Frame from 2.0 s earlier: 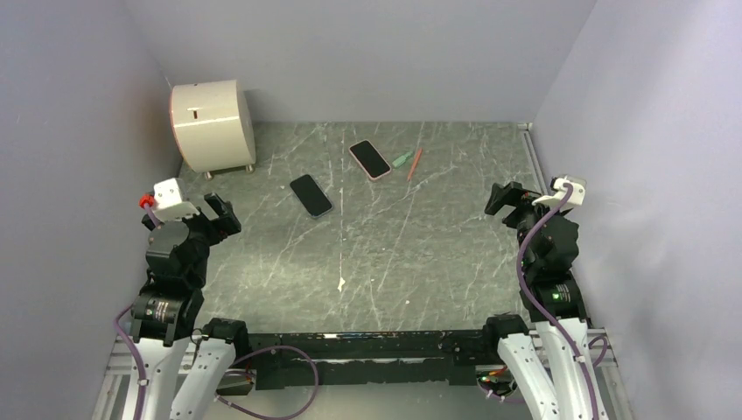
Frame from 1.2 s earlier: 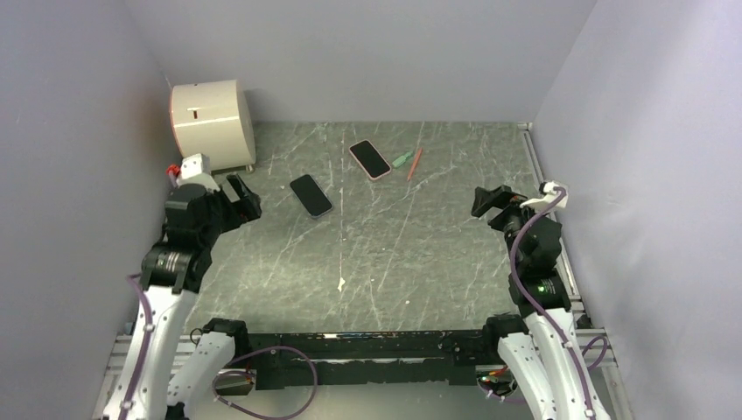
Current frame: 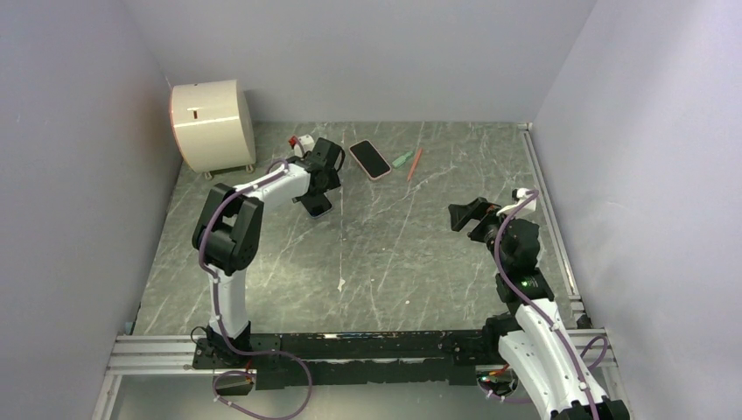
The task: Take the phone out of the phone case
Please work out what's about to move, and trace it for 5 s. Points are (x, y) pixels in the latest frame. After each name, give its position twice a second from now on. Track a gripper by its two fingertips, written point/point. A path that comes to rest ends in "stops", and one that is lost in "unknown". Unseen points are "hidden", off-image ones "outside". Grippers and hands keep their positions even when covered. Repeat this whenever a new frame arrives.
black phone in clear case: (311, 195) (311, 195) (311, 195) (311, 195) (311, 198) (315, 212) (317, 217) (321, 221) (330, 230) (334, 230) (340, 219)
robot's left gripper: (298, 195)/(326, 185) (297, 201)/(322, 188) (295, 202)/(319, 188) (296, 201)/(320, 187) (297, 200)/(320, 190) (300, 213)/(327, 208) (303, 211)/(329, 205) (309, 216)/(333, 209) (318, 224)/(341, 215) (324, 224)/(346, 213) (324, 220)/(345, 209)
robot's right gripper: (452, 205)/(479, 212) (451, 206)/(478, 214) (451, 206)/(478, 214) (444, 211)/(471, 217) (422, 218)/(446, 220) (403, 221)/(427, 220) (393, 223)/(417, 221) (373, 229)/(394, 227) (356, 228)/(372, 227) (344, 234)/(355, 233) (346, 232)/(347, 232)

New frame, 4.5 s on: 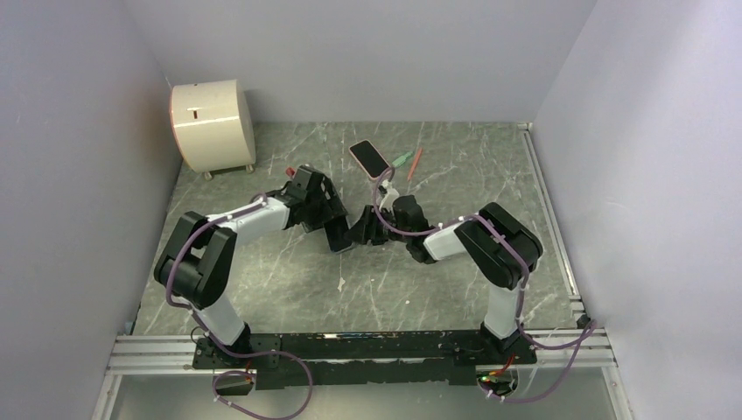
black phone in clear case: (334, 230) (341, 218) (347, 206) (351, 199) (349, 202) (347, 204) (331, 198) (320, 186) stops
robot's left gripper: (324, 224)/(346, 213) (324, 220)/(345, 209) (310, 203)/(334, 200) (324, 201)/(342, 206) (338, 198)/(346, 205) (343, 200)/(343, 201) (323, 195)/(324, 195) (314, 184)/(314, 183) stops
robot's right gripper: (344, 234)/(354, 234) (347, 232)/(348, 232) (364, 215)/(365, 215) (363, 212)/(364, 212) (362, 215)/(362, 215) (360, 218)/(361, 216) (362, 216)/(367, 203) (349, 220)/(355, 211) (343, 214)/(346, 207) (339, 209)/(341, 204) (339, 210)/(340, 207)

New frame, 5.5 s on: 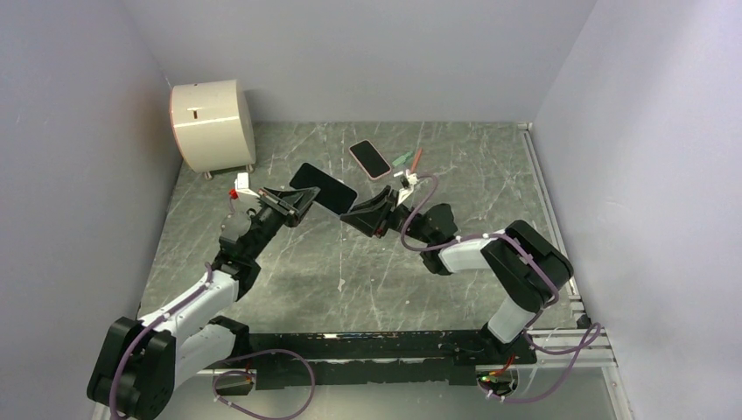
black phone in clear case: (323, 189) (326, 189) (323, 190) (326, 195) (330, 202) (332, 207) (332, 210) (331, 212) stops
robot's left gripper: (318, 190)/(318, 188) (320, 188)/(320, 187) (314, 183)/(315, 183) (322, 190)/(323, 191) (328, 199)/(328, 201) (329, 203)/(329, 205) (329, 206)/(329, 208) (329, 208)/(329, 209) (327, 206)/(327, 208) (329, 209)/(329, 211) (323, 206)/(324, 208)
robot's right gripper: (341, 216)/(343, 211) (343, 219)/(343, 218) (353, 237)/(357, 225) (363, 251)/(368, 229) (357, 246)/(361, 223) (354, 241)/(355, 224) (355, 239)/(355, 232) (355, 240)/(354, 233) (354, 236)/(352, 230) (346, 232)/(346, 231) (366, 245)/(364, 225)

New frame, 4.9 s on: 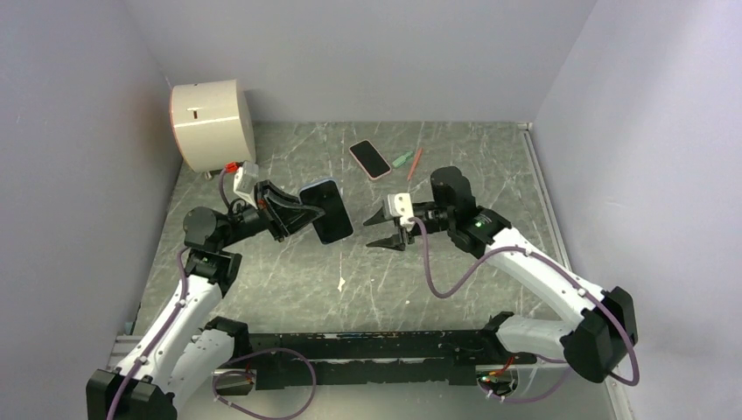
black phone in clear case: (326, 211) (327, 212) (327, 212) (329, 211) (330, 208) (330, 204) (330, 201) (328, 198) (326, 198) (319, 189) (320, 189)
robot's left gripper: (323, 205)/(323, 207) (324, 206)/(324, 208) (325, 206)/(325, 208) (325, 205)/(326, 207) (327, 200)/(327, 202) (326, 198)/(327, 200) (327, 195)/(327, 197) (326, 194)/(327, 195) (323, 193)/(324, 195) (316, 183)/(317, 185) (317, 185)/(318, 187)
robot's right gripper: (367, 244)/(364, 225) (359, 242)/(356, 222) (353, 239)/(350, 223) (350, 234)/(347, 225) (352, 231)/(349, 217) (352, 227)/(349, 215) (353, 223)/(351, 216) (353, 219)/(350, 212) (347, 203)/(347, 202) (365, 209)/(363, 191) (351, 217)/(348, 200)

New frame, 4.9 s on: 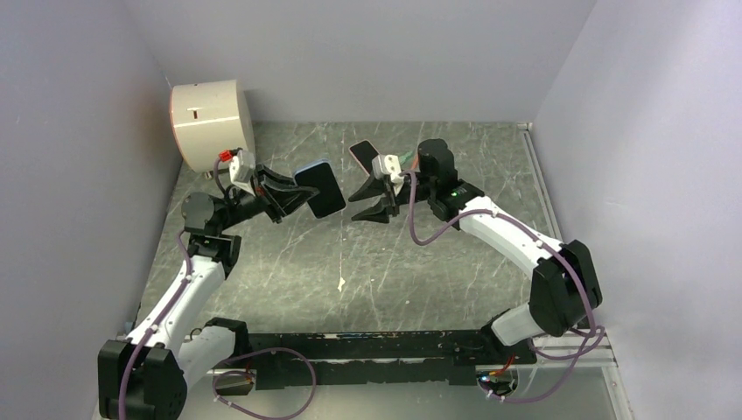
black phone in clear case: (320, 189) (320, 190) (321, 191) (323, 191) (322, 189) (317, 181) (313, 176) (311, 173) (308, 170) (306, 167) (305, 164)
robot's left gripper: (317, 185)/(318, 187) (317, 186)/(318, 188) (319, 187)/(319, 190) (321, 183)/(321, 185) (320, 181)/(321, 182) (311, 171)/(312, 172) (307, 168)/(307, 168) (306, 168)/(307, 168) (305, 167)/(305, 167) (301, 160)/(301, 160) (300, 158)/(300, 158)
robot's right gripper: (352, 217)/(349, 200) (346, 214)/(343, 201) (344, 208)/(344, 207) (346, 207)/(345, 205) (340, 214)/(340, 213) (349, 216)/(348, 201) (351, 203)/(356, 185) (344, 194)/(348, 181) (341, 197)/(344, 185) (336, 188)/(339, 178) (334, 185)/(337, 176)

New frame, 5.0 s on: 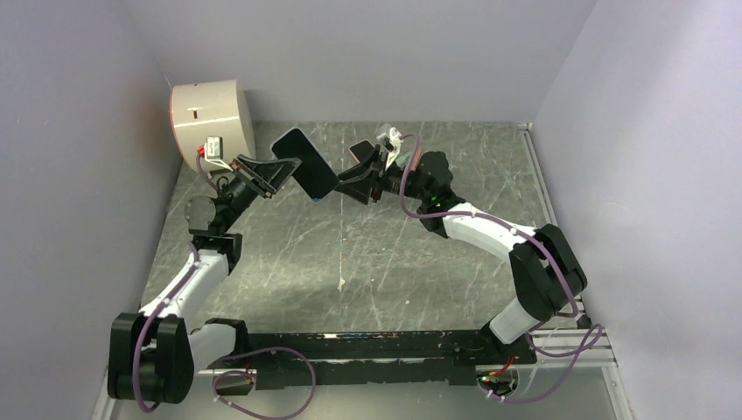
black phone in clear case: (305, 164) (305, 176) (303, 176) (303, 175) (300, 173) (300, 171) (306, 169) (311, 165) (320, 159) (327, 154) (329, 152)
robot's left gripper: (300, 159)/(300, 159) (298, 170)/(299, 170) (296, 170)/(296, 170) (295, 170)/(296, 169) (294, 167)/(294, 167) (295, 166)/(295, 166) (301, 164)/(301, 164) (303, 164)/(306, 164) (299, 168)/(309, 168) (307, 173)/(316, 174) (319, 174)/(327, 177)
robot's right gripper: (334, 186)/(338, 176) (348, 183)/(353, 172) (339, 189)/(343, 184) (334, 191)/(336, 189) (331, 189)/(332, 187) (323, 184)/(324, 182) (323, 182)/(323, 181) (325, 179)/(326, 178) (333, 172)/(334, 172) (344, 163)/(344, 163) (345, 161)/(346, 161)

